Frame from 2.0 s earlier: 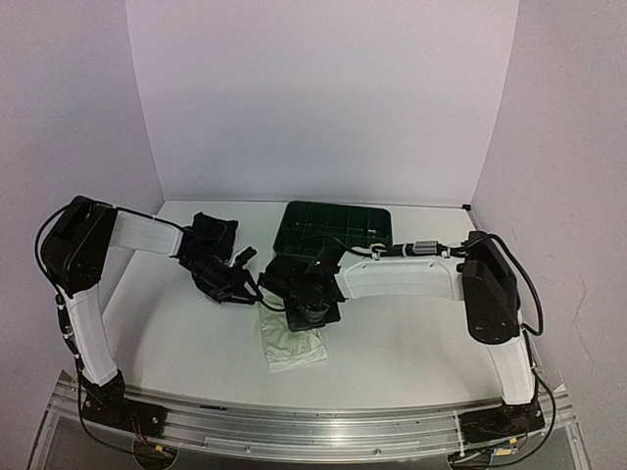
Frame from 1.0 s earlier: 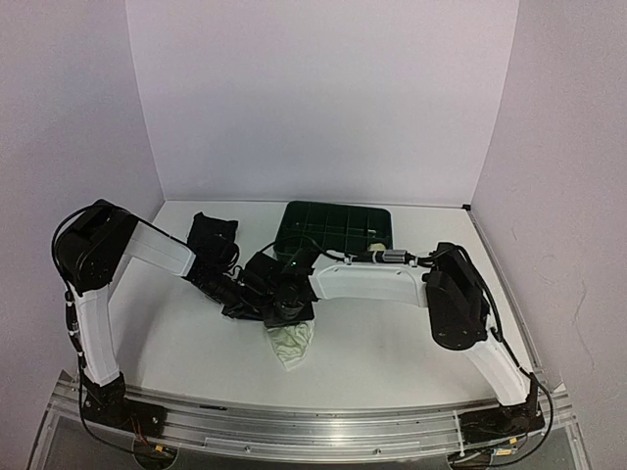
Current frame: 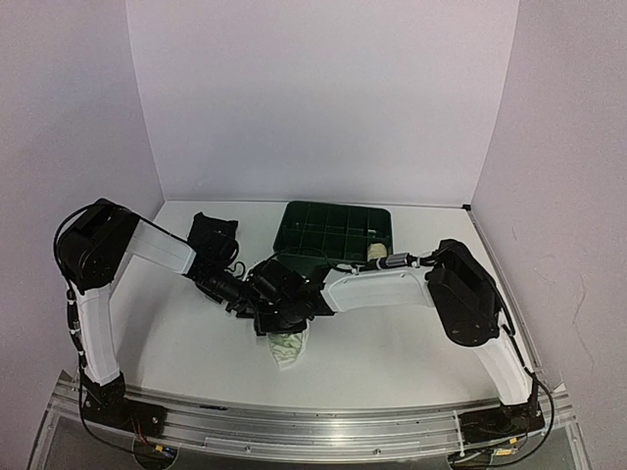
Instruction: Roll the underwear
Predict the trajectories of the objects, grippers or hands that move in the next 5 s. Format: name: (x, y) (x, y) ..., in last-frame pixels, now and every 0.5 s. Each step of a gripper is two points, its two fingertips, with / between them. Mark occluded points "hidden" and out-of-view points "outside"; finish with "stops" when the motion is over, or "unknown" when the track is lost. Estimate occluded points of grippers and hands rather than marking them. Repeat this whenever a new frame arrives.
robot's left gripper: (268, 316)/(279, 310) (272, 317)/(280, 312) (279, 316)/(280, 315) (279, 316)/(280, 315) (279, 315)/(280, 315) (283, 311)/(283, 310) stops
robot's right gripper: (256, 328)/(279, 327) (252, 326)/(277, 324) (251, 326)/(276, 323) (262, 300)/(301, 301) (277, 335)/(306, 339) (283, 324)/(284, 324) (284, 353)/(284, 353) (266, 365)/(276, 347) (267, 352)/(279, 323) (269, 371)/(276, 342) (270, 361)/(275, 345)

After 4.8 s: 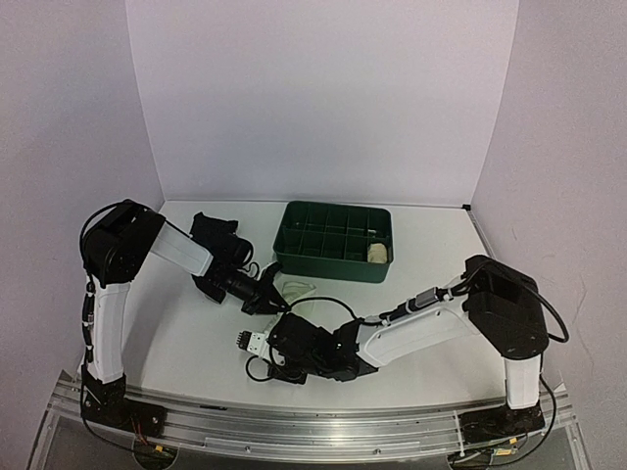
pale green underwear: (288, 319) (288, 319) (287, 325) (287, 327) (287, 327) (289, 328) (285, 340) stops
robot's left gripper: (287, 311)/(287, 310) (283, 310)/(288, 306) (259, 301)/(264, 300) (268, 341)/(254, 367) (277, 352)/(267, 368) (274, 355)/(274, 356) (272, 368)/(272, 369) (278, 368)/(278, 369) (279, 368)/(279, 369) (265, 323)/(260, 332) (261, 357)/(245, 382)
robot's right gripper: (270, 366)/(278, 339) (278, 354)/(278, 353) (281, 363)/(282, 363) (277, 365)/(277, 365) (276, 364)/(277, 364) (278, 352)/(288, 353) (304, 347)/(315, 339) (283, 381)/(288, 357) (282, 374)/(283, 367) (285, 374)/(285, 373) (277, 368)/(278, 367)

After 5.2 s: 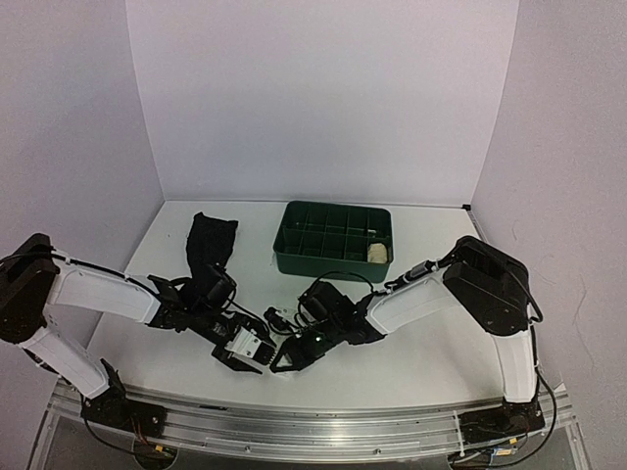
robot's left gripper: (275, 345)/(261, 371) (272, 352)/(265, 364) (267, 360)/(266, 362) (266, 359)/(265, 360) (266, 361)/(265, 362) (264, 345)/(256, 361) (258, 339)/(247, 364) (267, 346)/(255, 366) (267, 348)/(266, 351) (270, 350)/(269, 352) (269, 354)/(269, 355)
robot's right gripper: (273, 370)/(274, 369) (274, 369)/(275, 368) (284, 347)/(298, 338) (288, 383)/(294, 355) (275, 372)/(277, 356) (278, 362)/(278, 360) (272, 361)/(273, 360) (271, 359)/(272, 359) (279, 353)/(296, 345) (283, 366)/(292, 336) (276, 359)/(278, 349)

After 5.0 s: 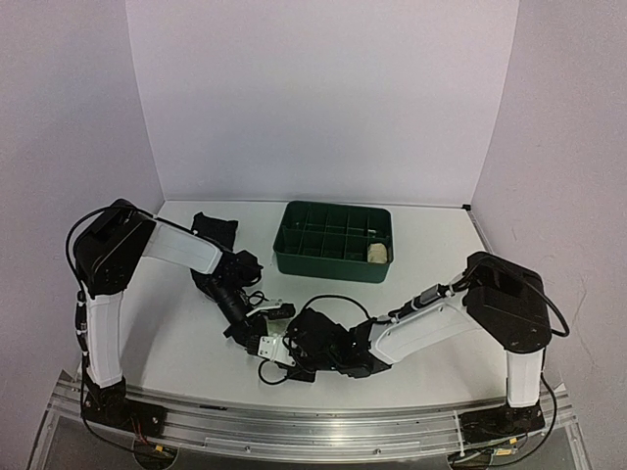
pale green underwear: (280, 332) (280, 332) (280, 333) (282, 332) (285, 332) (281, 338) (277, 342) (274, 345) (271, 350) stops
robot's left gripper: (269, 354)/(269, 356) (256, 327)/(249, 342) (265, 338)/(252, 365) (263, 343)/(259, 352) (270, 343)/(269, 344) (270, 354)/(269, 355) (270, 354)/(270, 354) (254, 337)/(247, 351) (262, 347)/(247, 373) (258, 354)/(257, 356) (266, 352)/(265, 355)
robot's right gripper: (276, 359)/(277, 350) (277, 356)/(278, 354) (271, 355)/(272, 354) (271, 354)/(273, 354) (290, 340)/(302, 331) (283, 368)/(289, 344) (282, 366)/(284, 354) (278, 364)/(279, 362) (268, 363)/(269, 362) (266, 365)/(272, 362) (288, 367)/(301, 345)

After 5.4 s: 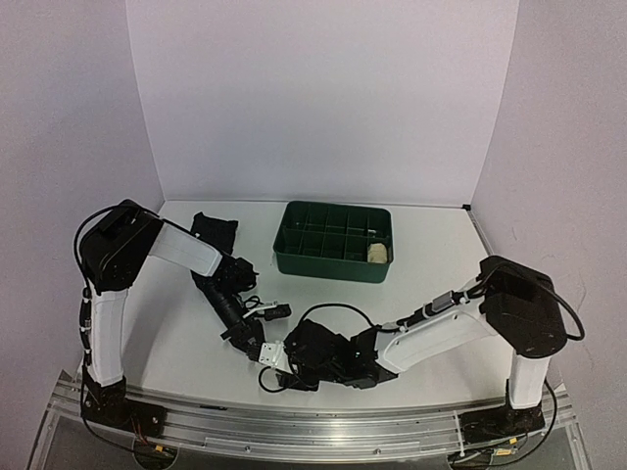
pale green underwear: (272, 352) (272, 352) (272, 352) (273, 354) (273, 353) (274, 352) hidden hidden hidden (357, 243) (359, 254)
robot's left gripper: (266, 358)/(265, 359) (262, 354)/(257, 359) (254, 343)/(239, 368) (266, 339)/(255, 362) (269, 349)/(268, 352) (269, 350)/(268, 353) (269, 351)/(268, 354) (269, 345)/(265, 355) (255, 257)/(252, 280) (253, 242)/(257, 261) (251, 248)/(256, 266)
robot's right gripper: (278, 374)/(284, 346) (279, 362)/(279, 359) (274, 362)/(276, 360) (273, 364)/(275, 363) (290, 371)/(305, 349) (277, 375)/(284, 345) (275, 361)/(282, 335) (273, 356)/(277, 348) (316, 299)/(323, 295) (350, 224)/(357, 222) (357, 245)/(363, 243)

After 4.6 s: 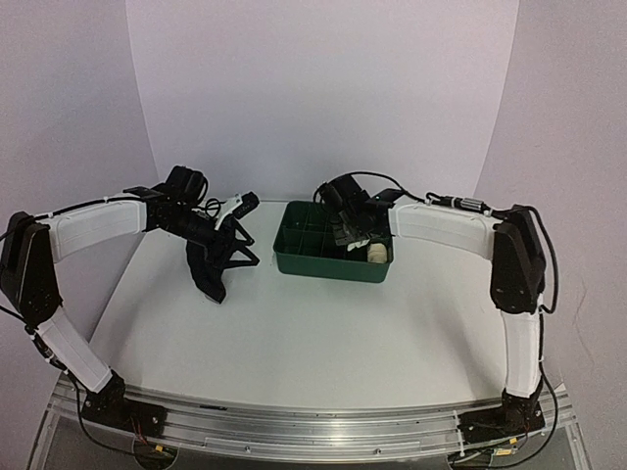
pale green underwear: (357, 243) (360, 256) (358, 256) (358, 256) (355, 253) (355, 254) (358, 253) stops
black underwear: (211, 253) (211, 253) (211, 253) (211, 253) (211, 253) (211, 253) (211, 253) (211, 253) (212, 253) (217, 268) (224, 290)
robot's left gripper: (253, 243)/(257, 262) (251, 248)/(256, 267) (250, 251)/(255, 270) (249, 254)/(255, 272) (250, 255)/(255, 273) (241, 250)/(250, 267) (190, 249)/(212, 256) (188, 268)/(211, 271) (189, 272)/(212, 273) (204, 271)/(205, 271) (215, 244)/(216, 244)
robot's right gripper: (351, 228)/(358, 227) (356, 247)/(363, 245) (353, 253)/(359, 252) (348, 252)/(364, 251) (348, 240)/(364, 237) (356, 249)/(374, 246) (368, 253)/(369, 253) (369, 249)/(369, 249) (371, 249)/(372, 249) (367, 248)/(377, 248) (347, 220)/(374, 218)

